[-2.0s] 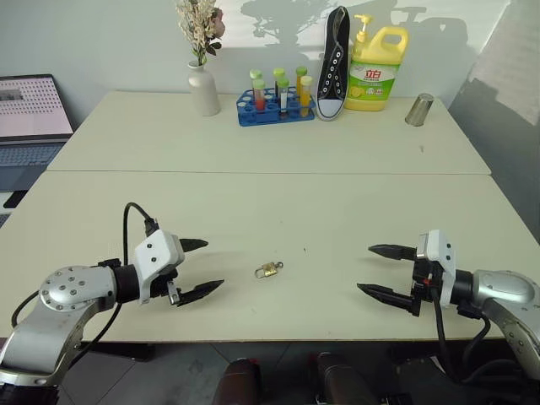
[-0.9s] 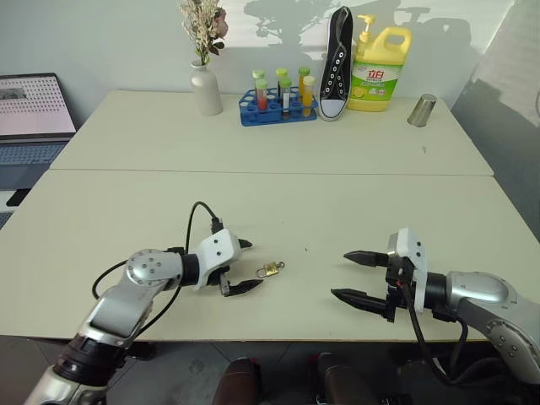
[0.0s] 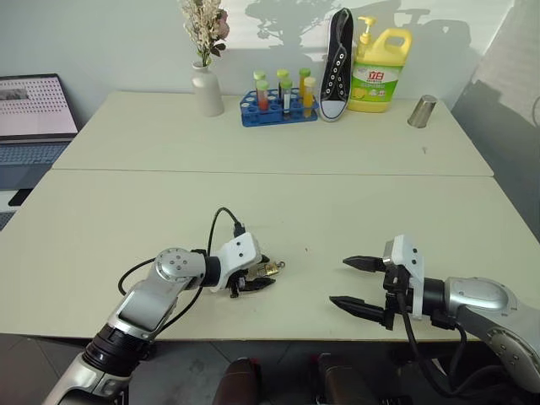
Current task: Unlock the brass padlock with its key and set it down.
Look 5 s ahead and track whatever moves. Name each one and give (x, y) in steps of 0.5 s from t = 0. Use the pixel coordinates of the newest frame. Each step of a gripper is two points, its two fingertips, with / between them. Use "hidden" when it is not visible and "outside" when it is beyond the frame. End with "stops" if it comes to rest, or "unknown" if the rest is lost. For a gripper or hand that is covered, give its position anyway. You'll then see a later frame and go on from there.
brass padlock: (267, 270) (279, 257) (283, 236) (281, 232) (279, 228) (280, 230) (281, 230) (279, 231) stops
small silver key: (278, 265) (292, 254) (297, 233) (295, 231) (293, 229) (294, 233) (294, 232) (292, 233) stops
left gripper: (270, 260)/(276, 280) (283, 251)/(285, 262) (287, 228)/(289, 241) (286, 224)/(285, 237) (284, 219)/(282, 234) (286, 222)/(283, 236) (287, 222)/(283, 236) (285, 223)/(282, 238) stops
right gripper: (342, 261)/(329, 297) (343, 258)/(329, 295) (330, 247)/(316, 280) (314, 235)/(300, 264) (298, 223)/(283, 247) (291, 232)/(290, 236) (292, 231)/(291, 235) (290, 235)/(289, 238) stops

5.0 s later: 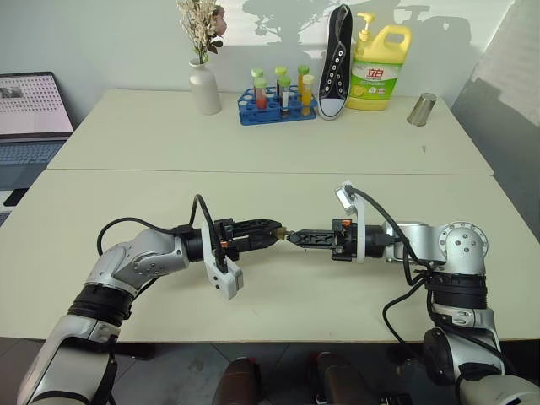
left gripper: (282, 224)/(278, 239) (283, 228)/(280, 243) (284, 225)/(281, 240) (286, 224)/(282, 239) (285, 224)/(283, 239) (285, 224)/(283, 238) (280, 223)/(278, 232) (274, 221)/(273, 226) (276, 223)/(274, 226) (280, 232)/(280, 235) (277, 231)/(277, 235)
right gripper: (288, 235)/(286, 238) (295, 246)/(287, 256) (295, 228)/(281, 247) (292, 217)/(276, 242) (284, 224)/(276, 235) (285, 227)/(280, 234) (287, 224)/(283, 233) (290, 222)/(285, 231) stops

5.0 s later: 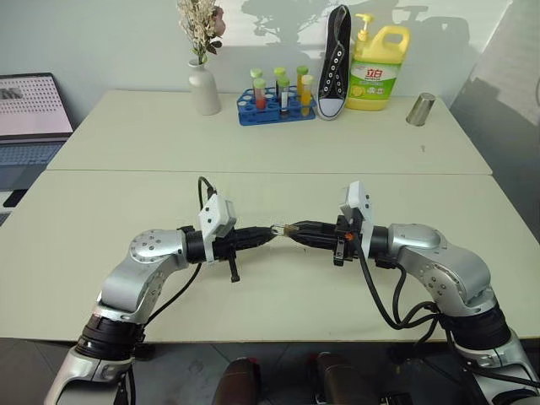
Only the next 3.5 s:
brass padlock: (284, 230) (283, 231) (285, 232) (286, 234) (287, 238) (290, 251) (297, 262) (301, 262)
left gripper: (277, 231)/(277, 235) (281, 228)/(280, 233) (283, 234)/(285, 238) (283, 228)/(285, 233) (271, 232)/(271, 243) (255, 249)/(252, 281) (258, 250)/(254, 297) (259, 247)/(259, 294)
right gripper: (290, 225)/(287, 234) (290, 226)/(286, 235) (291, 227)/(287, 237) (291, 228)/(287, 238) (292, 235)/(289, 244) (296, 250)/(292, 257) (305, 259)/(297, 270) (314, 256)/(301, 276)

